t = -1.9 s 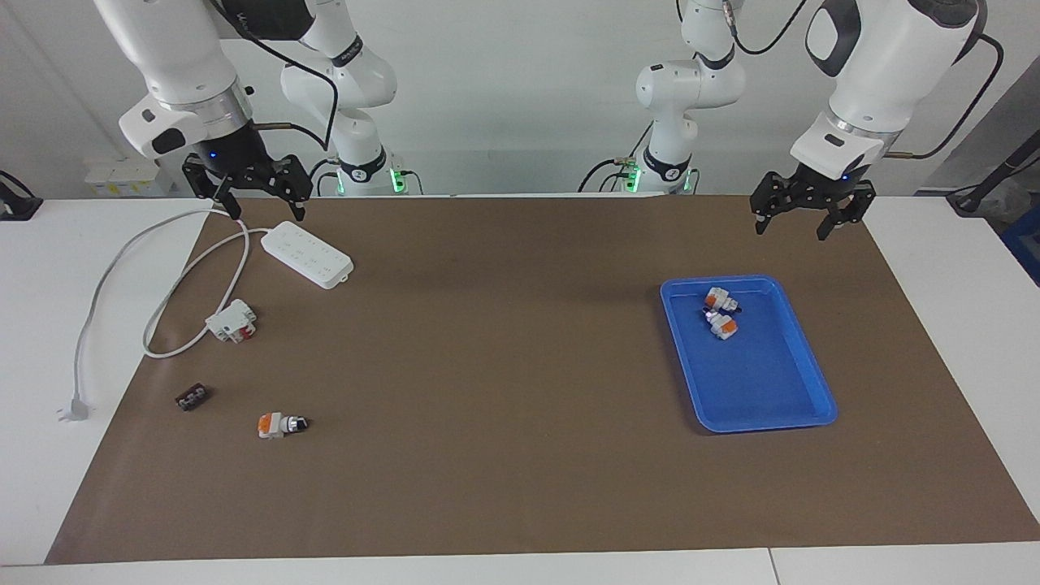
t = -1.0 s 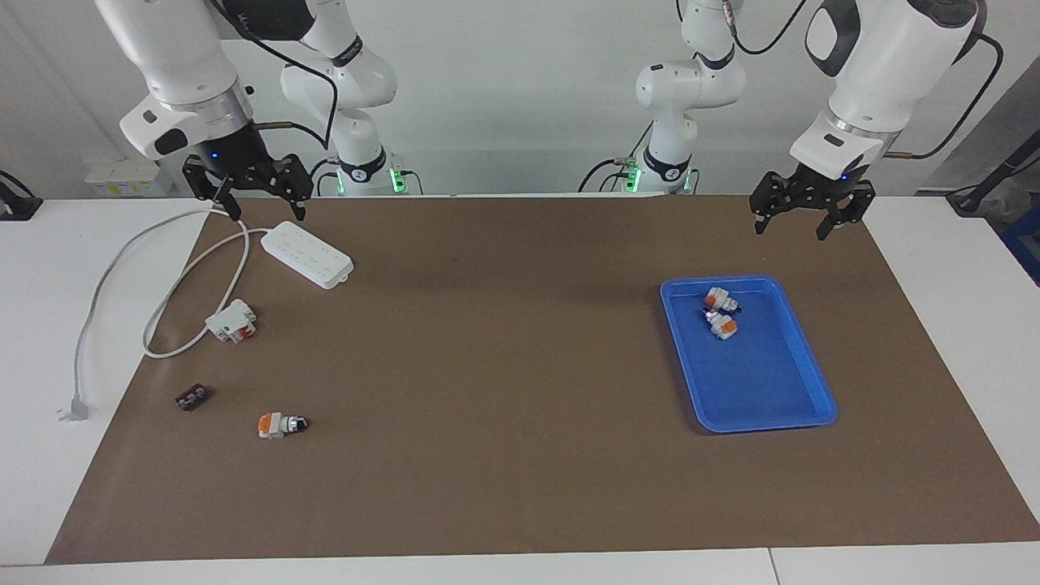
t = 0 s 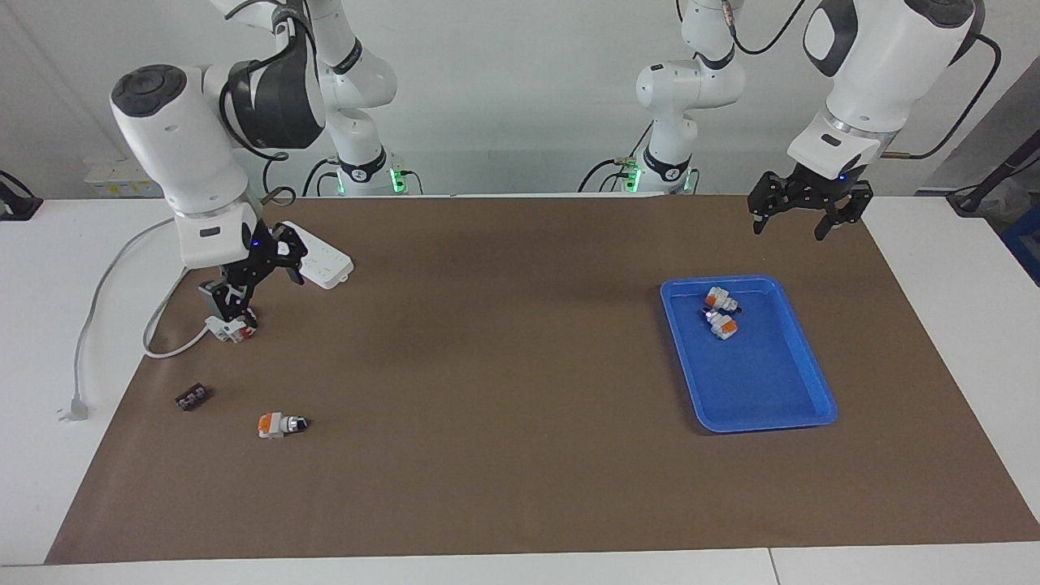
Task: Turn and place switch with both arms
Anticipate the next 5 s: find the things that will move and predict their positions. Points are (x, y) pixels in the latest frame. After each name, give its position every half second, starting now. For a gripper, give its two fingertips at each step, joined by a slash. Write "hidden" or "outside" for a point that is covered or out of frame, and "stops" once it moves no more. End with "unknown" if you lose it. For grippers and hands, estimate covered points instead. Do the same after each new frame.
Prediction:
white and orange rotary switch: (283, 426) (283, 426) (283, 426) (283, 426) (283, 426) (283, 426) (292, 415) (335, 368) (387, 313) (442, 255) (459, 217)
robot's left gripper: (758, 230)/(816, 235) (748, 232)/(805, 238) (746, 232)/(802, 237) (746, 232)/(802, 237) (745, 233)/(801, 239) (739, 233)/(792, 238) (693, 234)/(734, 236) (639, 235)/(671, 237) (574, 256)/(595, 256) (522, 268)/(532, 264) (499, 260)/(505, 255)
robot's right gripper: (259, 345)/(297, 302) (270, 405)/(291, 356) (278, 435)/(289, 387) (269, 447)/(276, 400) (274, 450)/(279, 405) (273, 442)/(278, 402) (280, 429)/(284, 409) (315, 398)/(317, 377) (382, 328)/(381, 308) (436, 273)/(433, 254) (453, 238)/(450, 220)

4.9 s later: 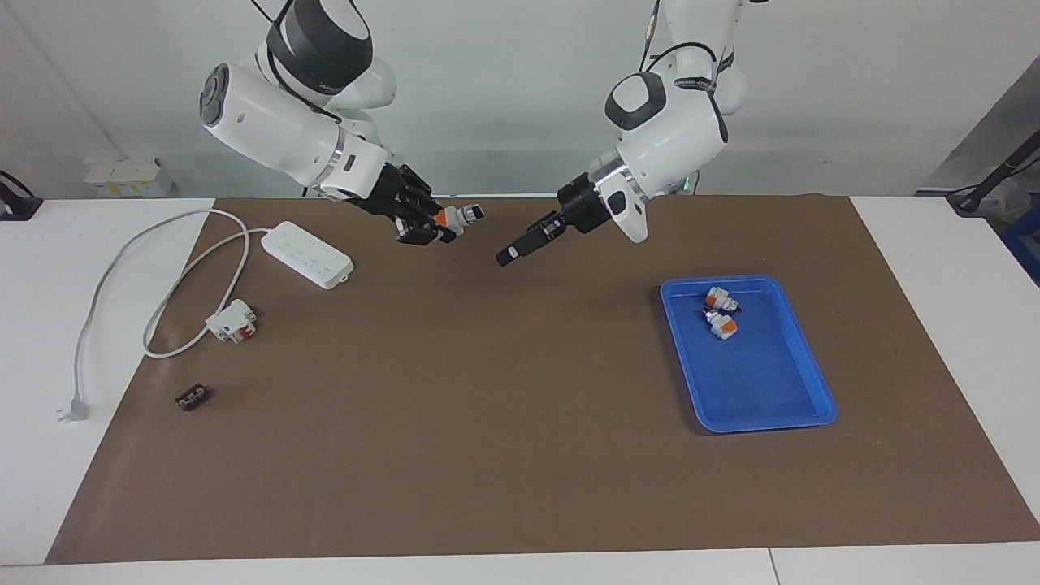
robot's left gripper: (500, 263)/(507, 257) (522, 241)/(525, 234) (534, 217)/(534, 206) (500, 197)/(502, 183) (505, 214)/(501, 194) (499, 216)/(495, 196) (497, 211)/(492, 192) (489, 208)/(484, 191) (489, 206)/(488, 202) stops

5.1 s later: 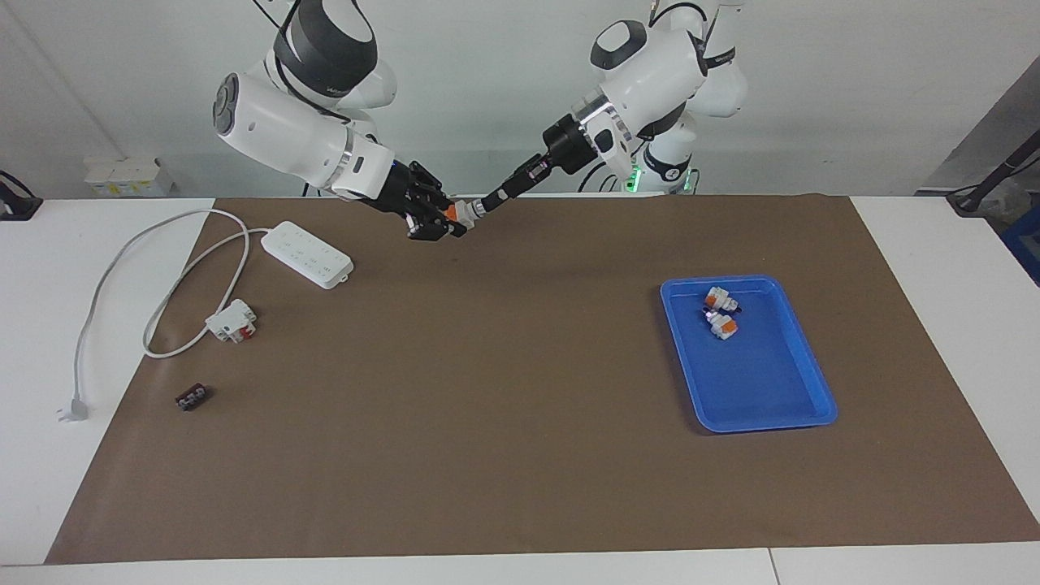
white and orange rotary switch: (468, 213) (468, 213) (467, 211) (466, 211) (466, 211) (481, 224) (499, 240) (636, 285) (729, 304) (766, 302) (767, 307)
robot's left gripper: (487, 204)/(489, 203) (487, 203)/(489, 204) (484, 201)/(487, 204) (483, 200)/(487, 203) (483, 199)/(487, 203) (484, 200)/(487, 203) (516, 223)/(519, 226) (662, 281)/(666, 282) (753, 288)/(758, 288) (775, 288)/(783, 287) (781, 259)/(821, 257)
robot's right gripper: (463, 232)/(460, 214) (463, 233)/(460, 214) (462, 232)/(459, 214) (461, 233)/(459, 214) (461, 232)/(459, 214) (454, 246)/(451, 208) (439, 256)/(438, 217) (395, 275)/(400, 235) (337, 285)/(367, 246) (302, 287)/(354, 255) (233, 282)/(297, 264)

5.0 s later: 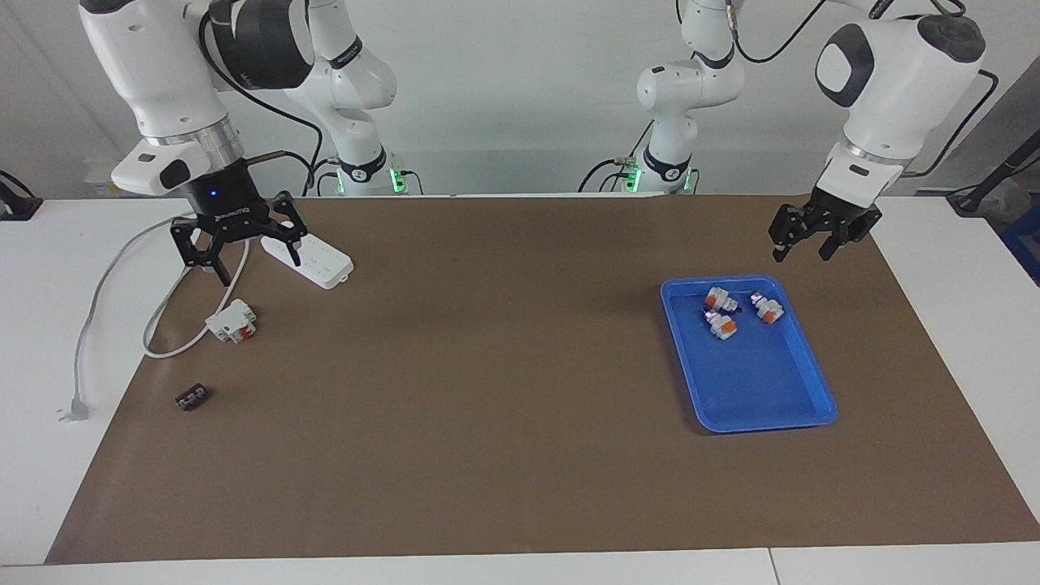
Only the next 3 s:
robot's left gripper: (780, 257)/(822, 255) (771, 228)/(826, 228) stops
robot's right gripper: (231, 282)/(296, 264) (224, 243)/(286, 239) (218, 210)/(280, 210) (237, 213)/(297, 214) stops

